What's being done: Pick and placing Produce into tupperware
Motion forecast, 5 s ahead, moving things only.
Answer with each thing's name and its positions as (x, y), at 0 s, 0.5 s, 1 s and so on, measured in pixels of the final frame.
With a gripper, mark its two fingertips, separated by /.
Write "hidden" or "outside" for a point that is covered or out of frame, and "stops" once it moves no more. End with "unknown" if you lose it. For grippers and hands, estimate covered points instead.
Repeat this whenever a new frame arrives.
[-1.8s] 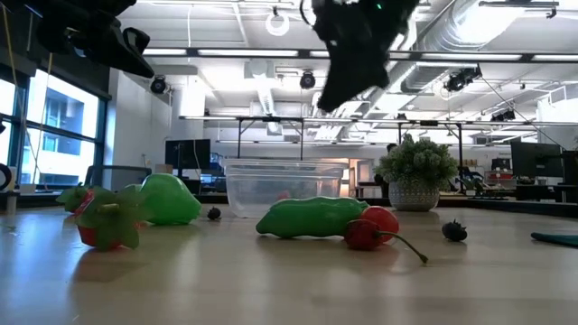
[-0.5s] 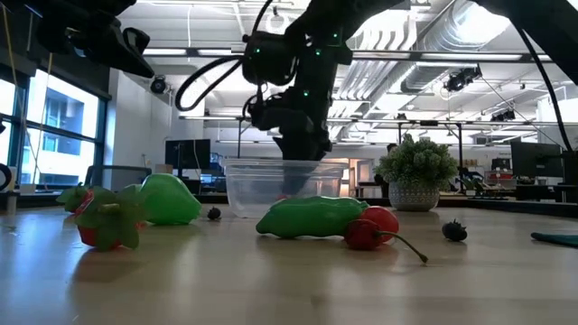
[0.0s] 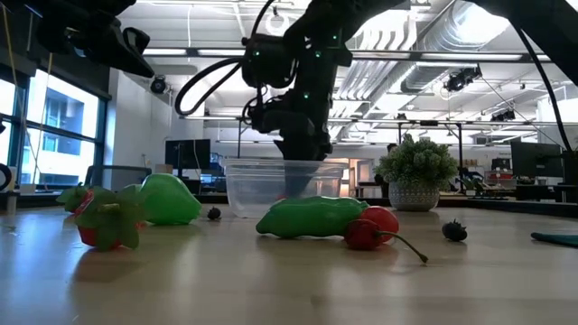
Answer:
robot's right gripper: (291, 196)/(294, 196) (288, 196)/(295, 196) (285, 150)/(292, 151) (338, 120)/(347, 123) (325, 127)/(325, 139) (316, 120)/(314, 132) (311, 151)/(310, 159) (313, 179)/(311, 185) (323, 212)/(318, 213) (324, 223)/(319, 223) (321, 223)/(315, 221)

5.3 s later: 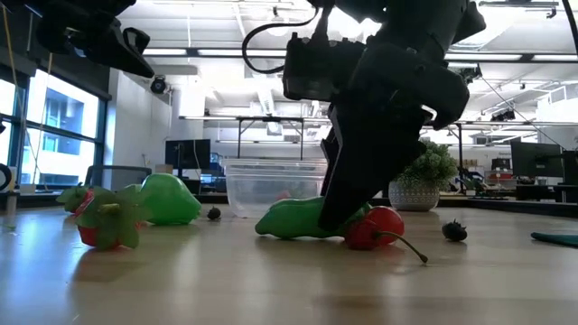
green pea pod: (313, 218) (313, 218) (313, 218) (314, 218) (310, 217) (300, 218) stops
robot's right gripper: (326, 226)/(319, 223) (330, 229)/(322, 224) (334, 231)/(326, 226) (334, 230)/(327, 227) (329, 228)/(324, 225) (304, 186)/(301, 187) (306, 188)/(305, 191) (311, 223)/(307, 221) (308, 232)/(305, 226) stops

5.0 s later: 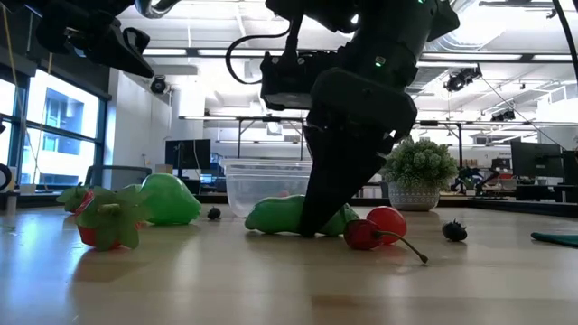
green pea pod: (302, 216) (301, 216) (301, 216) (294, 186) (284, 136) (273, 87) (279, 143) (285, 188) (290, 189) (290, 192) (290, 201)
robot's right gripper: (308, 233)/(308, 230) (307, 233)/(307, 230) (307, 233)/(307, 230) (307, 227)/(308, 224) (288, 153)/(290, 152) (273, 97)/(277, 97) (274, 148)/(278, 152) (286, 188)/(289, 191) (287, 193)/(290, 196) (285, 192)/(290, 196) (283, 176)/(288, 182)

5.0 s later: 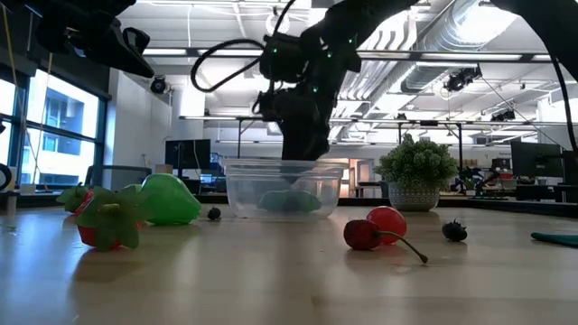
robot's right gripper: (283, 176)/(288, 182) (309, 105)/(313, 112) (420, 116)/(405, 128) (449, 163)/(422, 167) (470, 215)/(437, 211) (466, 235)/(437, 227) (463, 233)/(439, 228) (455, 243)/(432, 235) (459, 249)/(438, 241) (476, 256)/(453, 247) (475, 256)/(459, 249)

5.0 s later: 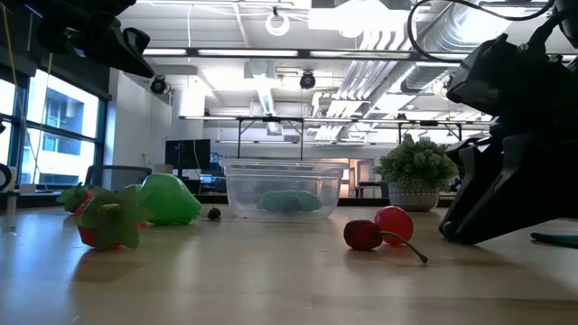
dark blueberry with crown: (454, 231) (454, 231) (454, 231) (431, 188) (377, 120) (300, 59) (275, 131) (269, 172) hidden hidden hidden
robot's right gripper: (475, 256)/(459, 249) (469, 251)/(457, 246) (464, 248)/(455, 244) (447, 216)/(440, 214) (361, 87)/(359, 89) (285, 41)/(286, 43) (270, 135)/(272, 137) (265, 185)/(267, 185) (265, 186)/(267, 186) (265, 191)/(269, 191) (259, 135)/(261, 138)

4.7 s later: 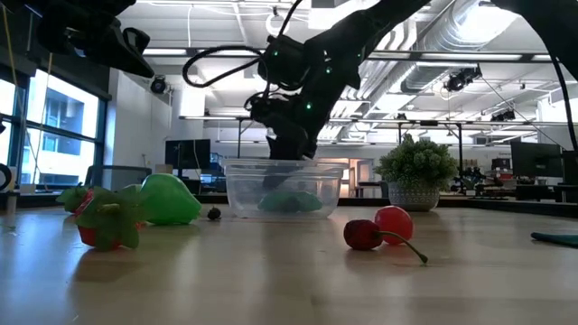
robot's right gripper: (263, 187)/(267, 188) (260, 89)/(263, 93) (309, 77)/(311, 79) (395, 99)/(384, 109) (397, 135)/(370, 143) (412, 171)/(370, 176) (406, 204)/(361, 201) (404, 221)/(362, 214) (405, 244)/(363, 231) (401, 247)/(369, 237) (397, 248)/(373, 240)

